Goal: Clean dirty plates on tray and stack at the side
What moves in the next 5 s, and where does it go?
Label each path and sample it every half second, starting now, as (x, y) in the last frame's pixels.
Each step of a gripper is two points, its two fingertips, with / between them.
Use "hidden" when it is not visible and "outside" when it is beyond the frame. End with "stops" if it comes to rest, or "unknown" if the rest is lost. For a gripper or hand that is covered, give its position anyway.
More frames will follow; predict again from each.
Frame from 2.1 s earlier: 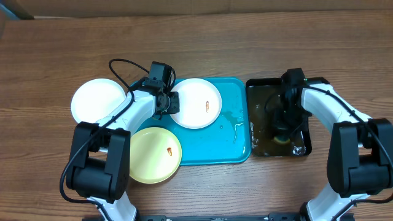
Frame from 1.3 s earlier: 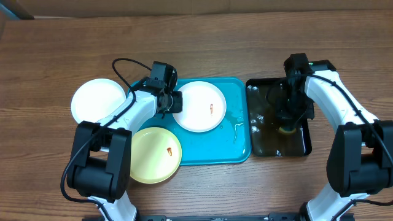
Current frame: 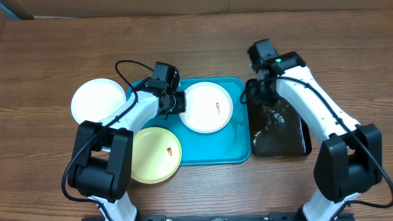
green and yellow sponge: (266, 97) (221, 95) (224, 107) (223, 108) (220, 111) (204, 111) (233, 113) (261, 114) (284, 115) stops
robot's right gripper: (268, 96)/(268, 96) (225, 88)/(225, 88) (224, 103)/(227, 101) (225, 103)/(225, 103) (219, 108)/(219, 108) (203, 112)/(203, 112) (234, 87)/(234, 87) (281, 111)/(281, 111) (274, 101)/(303, 106) (327, 74)/(356, 90) (330, 74)/(359, 90)

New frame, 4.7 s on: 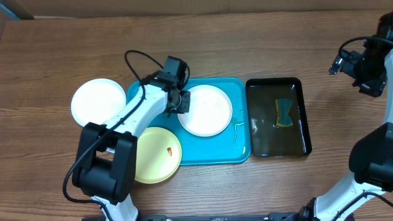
pale pink plate: (205, 110) (205, 110) (205, 107) (211, 105) (236, 104) (261, 104) (276, 102) (250, 95) (225, 88) (124, 91) (94, 102)
robot's left gripper: (175, 106)/(182, 107) (172, 112)/(180, 113) (178, 111)/(179, 111) (180, 94)/(180, 94) (203, 84)/(203, 84) (250, 93)/(251, 93) (271, 85)/(271, 85) (261, 84)/(261, 84) (194, 79)/(195, 79) (91, 102)/(91, 102) (64, 118)/(64, 118)

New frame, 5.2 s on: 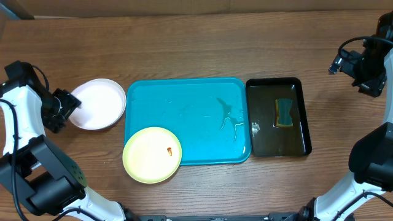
yellow plate: (152, 155) (152, 155) (152, 155) (152, 155) (152, 155) (152, 155) (152, 155) (157, 150) (174, 133) (180, 123) (180, 124)
teal tray: (188, 121) (188, 121) (188, 121) (188, 121) (188, 121) (188, 121) (188, 121) (189, 117) (190, 112) stops
robot's left gripper: (64, 124)/(78, 107) (89, 132)/(104, 116) (110, 169)/(131, 155) (110, 169)/(131, 152) (116, 172)/(133, 158) (112, 177)/(136, 160) (116, 179)/(134, 164) (131, 166)/(135, 162) (149, 146)/(151, 144) (142, 134)/(146, 130) (139, 137)/(140, 137)

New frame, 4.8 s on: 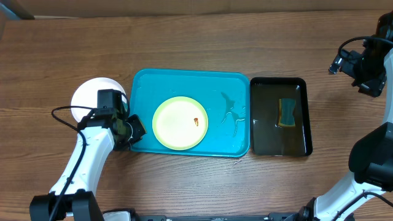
robot's left gripper: (138, 135)/(138, 135) (141, 145)/(141, 145) (146, 157)/(146, 157) (139, 132)/(143, 130) (133, 119)/(139, 117) stops
robot's right gripper: (330, 74)/(359, 90) (330, 74)/(359, 90) (330, 74)/(359, 90) (330, 74)/(359, 90) (318, 66)/(334, 80) (246, 113)/(246, 113) (235, 138)/(235, 138) (238, 154)/(238, 154) (242, 160)/(242, 160) (300, 91)/(300, 91) (342, 106)/(342, 106)

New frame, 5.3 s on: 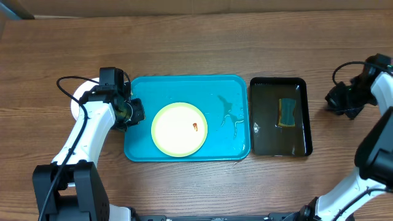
green and yellow sponge: (287, 113) (287, 113) (284, 113) (281, 113) (281, 113) (281, 113) (281, 113) (281, 113) (281, 113) (280, 114) (280, 119)
robot's left gripper: (136, 118)/(136, 118) (136, 118)/(136, 118) (136, 118)/(136, 118) (136, 118)/(136, 118) (131, 122)/(140, 119) (138, 132)/(150, 129) (145, 134)/(154, 132) (152, 130)/(152, 129) stops
robot's right gripper: (325, 109)/(325, 109) (310, 114)/(310, 114) (307, 118)/(307, 118) (300, 118)/(300, 118) (317, 99)/(322, 104) (280, 90)/(291, 95) (271, 96)/(283, 99) (270, 107)/(282, 110) (274, 110)/(289, 113) (275, 114)/(289, 117) (269, 119)/(291, 124)

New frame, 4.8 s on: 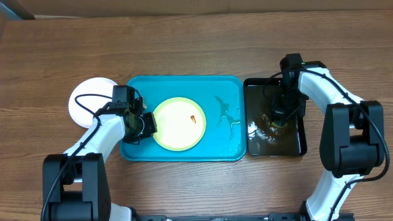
yellow plate: (179, 123) (179, 123) (179, 123) (179, 123) (179, 123) (179, 123) (179, 122) (184, 123) (189, 123) stops
green and yellow sponge: (279, 117) (281, 122) (281, 121) (281, 119) (279, 118) (280, 116) (280, 115) (268, 109) (235, 104) (207, 112) (204, 118)
robot's left gripper: (152, 130)/(152, 130) (151, 131)/(152, 130) (151, 131)/(152, 130) (151, 131)/(152, 130) (150, 131)/(153, 130) (148, 129)/(155, 127) (148, 129)/(155, 126) (157, 128)/(159, 127) (160, 126)/(161, 126) stops
robot's right gripper: (278, 118)/(281, 119) (279, 128)/(282, 128) (268, 115)/(292, 120) (270, 108)/(287, 111) (279, 119)/(280, 119) (281, 113)/(281, 113) (280, 114)/(280, 114) (274, 106)/(274, 106) (232, 96)/(232, 96) (204, 105)/(204, 105) (204, 112)/(205, 111)

